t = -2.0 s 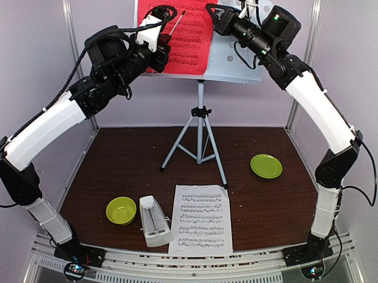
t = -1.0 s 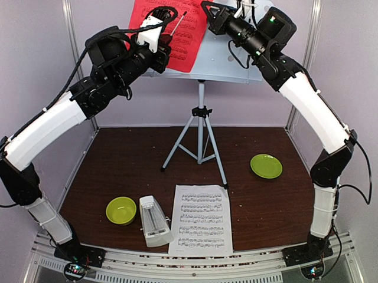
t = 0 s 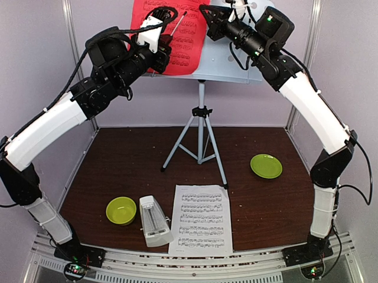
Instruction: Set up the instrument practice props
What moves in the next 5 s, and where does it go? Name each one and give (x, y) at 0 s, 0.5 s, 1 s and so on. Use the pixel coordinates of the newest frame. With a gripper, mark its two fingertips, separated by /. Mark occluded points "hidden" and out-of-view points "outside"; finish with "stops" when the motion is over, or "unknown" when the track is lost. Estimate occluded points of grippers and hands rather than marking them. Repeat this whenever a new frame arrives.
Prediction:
robot's left gripper: (170, 38)/(171, 38) (172, 38)/(172, 38) (172, 38)/(172, 38) (171, 38)/(172, 38) (171, 38)/(172, 38) (171, 38)/(172, 38) (171, 38)/(172, 38) (171, 38)/(172, 38) (170, 38)/(178, 43) (172, 39)/(188, 49) (160, 39)/(184, 56)
robot's right gripper: (202, 7)/(202, 7) (203, 4)/(203, 4) (202, 4)/(202, 4) (201, 3)/(201, 3) (196, 12)/(196, 12) (198, 11)/(198, 11) (203, 5)/(203, 5) (201, 6)/(201, 6) (202, 4)/(202, 4) (199, 4)/(208, 2) (194, 7)/(216, 1)

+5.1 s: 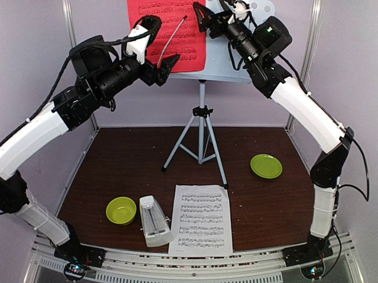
white sheet music: (201, 220) (201, 220) (201, 220) (201, 220) (201, 220) (201, 220) (202, 220) (203, 218) (234, 199) (238, 162) (243, 125)
robot's left gripper: (154, 40)/(179, 57) (149, 61)/(170, 80) (162, 110)/(176, 130) (187, 158)/(196, 176) (192, 186)/(199, 201) (191, 193)/(198, 206) (192, 198)/(198, 210) (199, 178)/(207, 192) (207, 143)/(218, 160) (193, 114)/(206, 139) (197, 106)/(207, 130)
robot's right gripper: (196, 4)/outside (222, 13)/(244, 10) (240, 81)/(253, 80) (238, 164)/(249, 164) (233, 201)/(243, 205) (224, 199)/(231, 205) (220, 196)/(222, 200) (224, 198)/(224, 198) (245, 178)/(245, 178) (265, 149)/(265, 149) (280, 108)/(280, 108)

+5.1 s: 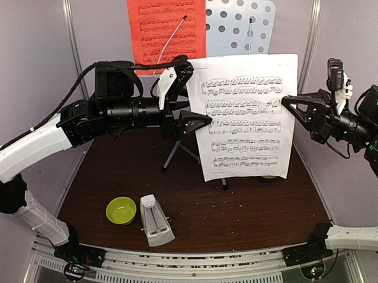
white sheet music: (244, 116) (236, 82) (227, 51) (216, 25) (206, 27) (207, 31) (206, 30) (204, 28) (209, 29) (216, 32) (217, 31)
robot's left gripper: (201, 100)/(210, 120) (210, 78)/(216, 85) (209, 36)/(209, 36) (185, 5)/(185, 5) (181, 9)/(181, 9) (185, 14)/(185, 14) (184, 13)/(184, 13) (181, 11)/(181, 11) (184, 11)/(184, 11) (201, 21)/(202, 21) (202, 17)/(202, 17)
robot's right gripper: (281, 99)/(281, 99) (276, 61)/(276, 61) (279, 31)/(279, 31) (272, 0)/(277, 3) (257, 24)/(263, 27) (251, 29)/(258, 33) (247, 34)/(250, 36) (248, 35)/(248, 35) (246, 34)/(247, 34) (247, 34)/(247, 34) (250, 35)/(250, 35)

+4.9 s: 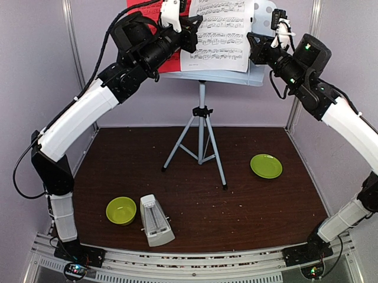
white sheet music: (217, 32) (217, 28) (217, 23) (217, 27) (217, 21) (215, 24) (216, 22) (221, 25) (214, 20) (223, 22) (225, 23)
robot's left gripper: (201, 18)/(201, 18) (200, 15)/(200, 15) (205, 6)/(205, 6) (197, 16)/(198, 16) (199, 6)/(199, 6) (186, 6)/(187, 6) (187, 5)/(187, 5) (204, 16)/(205, 17) (189, 6)/(190, 6) (199, 13)/(199, 13) (201, 10)/(202, 10)

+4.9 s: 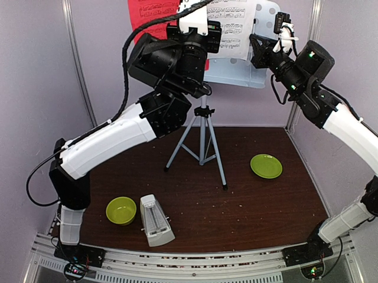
white sheet music: (221, 20) (236, 31) (238, 38) (240, 39) (240, 40) (241, 41) (242, 42) (240, 42) (241, 39) stops
robot's left gripper: (199, 10)/(199, 10) (226, 20)/(226, 20) (225, 32)/(225, 32) (229, 34)/(229, 34) (226, 31)/(226, 32) (226, 29)/(226, 30) (226, 33)/(226, 33) (222, 32)/(222, 33) (222, 26)/(223, 27) (221, 27)/(227, 37) (208, 14)/(223, 35)

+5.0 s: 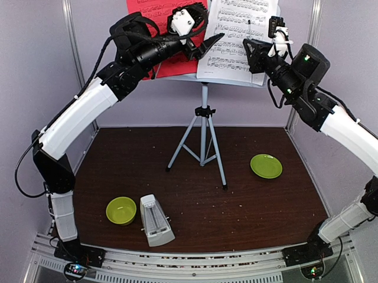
robot's left gripper: (205, 12)/(222, 35) (196, 15)/(218, 45) (164, 34)/(188, 57) (131, 51)/(157, 58) (121, 58)/(136, 57) (137, 58)/(146, 57) (138, 68)/(145, 66) (141, 62)/(143, 62) (139, 60)/(139, 60) (134, 60)/(135, 60) (132, 58)/(132, 58)
robot's right gripper: (244, 41)/(250, 41) (238, 41)/(253, 41) (253, 34)/(274, 35) (251, 64)/(271, 64) (252, 82)/(269, 82) (254, 83)/(271, 84) stops

